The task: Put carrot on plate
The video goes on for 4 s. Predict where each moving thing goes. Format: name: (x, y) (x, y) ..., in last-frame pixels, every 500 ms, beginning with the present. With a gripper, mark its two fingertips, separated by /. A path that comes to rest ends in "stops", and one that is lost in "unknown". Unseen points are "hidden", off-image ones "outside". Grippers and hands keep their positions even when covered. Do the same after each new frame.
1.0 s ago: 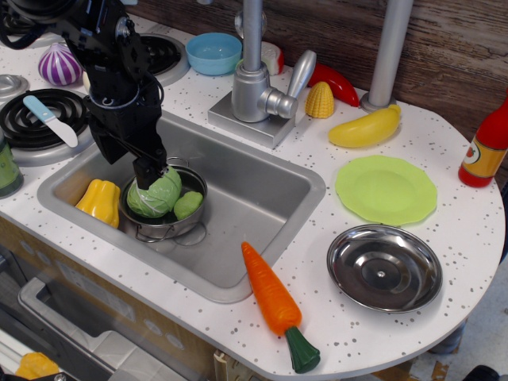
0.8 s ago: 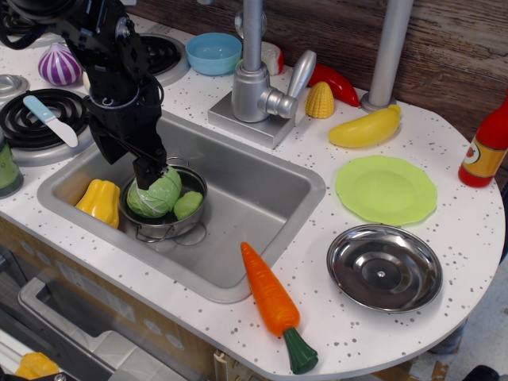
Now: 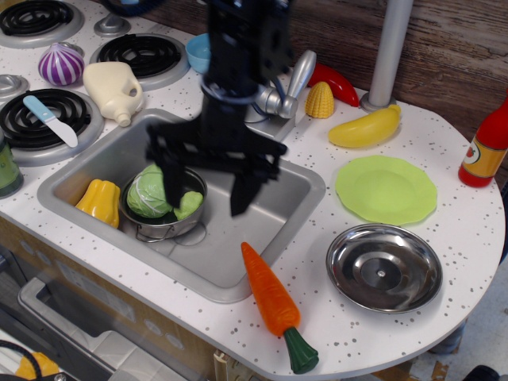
orange toy carrot with green stem: (277, 307) (276, 308) (268, 310) (262, 312) (267, 280) (308, 195) (359, 162) (391, 164) (383, 175)
black robot gripper: (174, 206)/(237, 214) (212, 286)/(273, 282) (229, 318)/(290, 309) (231, 332)/(286, 324) (241, 296)/(283, 300) (283, 203)/(314, 224) (338, 167)/(361, 192) (371, 162)/(396, 190) (369, 160)/(399, 194)

